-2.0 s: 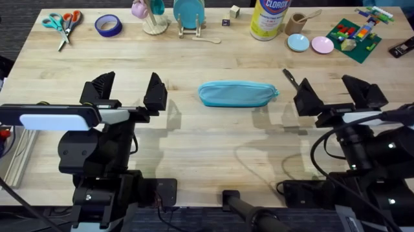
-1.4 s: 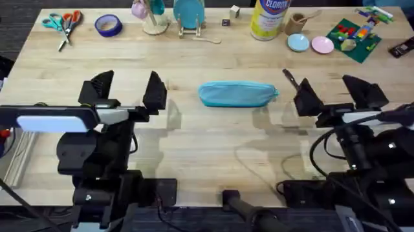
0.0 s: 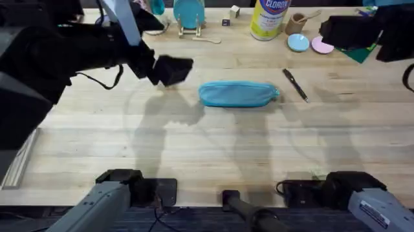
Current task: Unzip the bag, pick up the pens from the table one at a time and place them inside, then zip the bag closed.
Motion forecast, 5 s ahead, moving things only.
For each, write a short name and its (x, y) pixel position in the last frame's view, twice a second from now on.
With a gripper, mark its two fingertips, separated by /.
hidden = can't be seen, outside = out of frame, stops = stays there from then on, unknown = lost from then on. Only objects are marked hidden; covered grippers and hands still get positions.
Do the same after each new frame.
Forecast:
robot's left gripper: (165, 28)/(190, 57) (183, 34)/(201, 68) (185, 44)/(201, 75) (187, 52)/(202, 78) (200, 66)/(209, 91) (210, 70)/(216, 95) (214, 77)/(218, 97) (216, 86)/(216, 86) stops
robot's right gripper: (325, 24)/(367, 21) (325, 25)/(367, 20) (325, 23)/(368, 16) (325, 24)/(369, 15) (325, 25)/(369, 14) (325, 25)/(369, 14) (325, 25)/(369, 14) (325, 25)/(369, 14) (334, 24)/(380, 13) outside (320, 36)/(332, 22)

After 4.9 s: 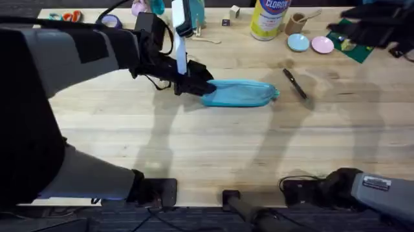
robot's right gripper: (333, 23)/(344, 13) (316, 57)/(334, 30) (319, 72)/(333, 42) (310, 88)/(314, 58) (307, 91)/(309, 63) (307, 92)/(308, 65) (302, 94)/(302, 66) (293, 98)/(291, 75) (281, 101)/(279, 80) (275, 103)/(272, 83) (275, 103)/(272, 83)

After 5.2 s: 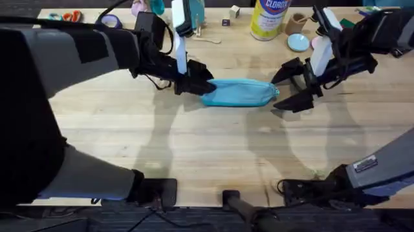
robot's right gripper: (275, 103)/(272, 83) (274, 94)/(274, 93) (274, 94)/(274, 94) (280, 86)/(280, 86) (280, 83)/(280, 83) (271, 84)/(271, 84) (259, 81)/(259, 81) (240, 88)/(240, 88) (218, 88)/(218, 88) (216, 98)/(214, 79) (231, 75)/(231, 56)

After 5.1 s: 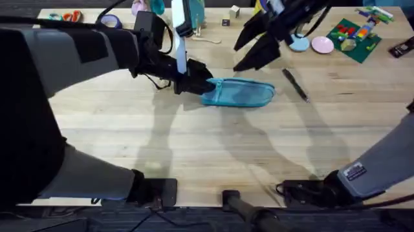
robot's left gripper: (216, 84)/(216, 84) (214, 73)/(219, 96) (214, 73)/(219, 96) (205, 55)/(217, 84) (183, 68)/(203, 99) stops
robot's right gripper: (234, 67)/(235, 49) (234, 61)/(236, 46) (234, 60)/(237, 45) (247, 36)/(257, 20) (249, 34)/(261, 18) (262, 49)/(267, 23) (266, 48)/(269, 16) (261, 52)/(266, 21) (264, 36)/(264, 36) (261, 39)/(261, 39) (255, 55)/(255, 55)

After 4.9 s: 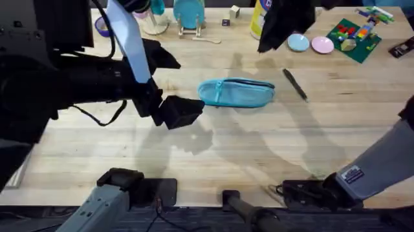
robot's right gripper: (258, 49)/(258, 49) (245, 76)/(245, 76) (245, 77)/(245, 77) (242, 80)/(242, 79) (239, 87)/(239, 87) (237, 95)/(239, 83) (235, 100)/(240, 79) (236, 95)/(242, 73) (276, 42)/(302, 16) (312, 26)/(355, 7) (315, 26)/(358, 10)

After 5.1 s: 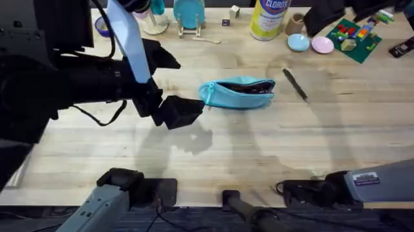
black pen: (296, 85) (296, 85) (296, 85) (296, 85) (296, 85) (296, 85) (298, 80) (301, 73) (292, 70) (276, 70) (260, 70)
robot's right gripper: (312, 32)/(353, 19) (291, 68)/(322, 60) (285, 70)/(315, 63) (281, 78)/(308, 71) (280, 81)/(307, 74) (279, 83)/(305, 78) (289, 84)/(290, 84) (294, 82)/(294, 82) (303, 46)/(303, 46) (266, 43)/(266, 43) (248, 58)/(248, 58)

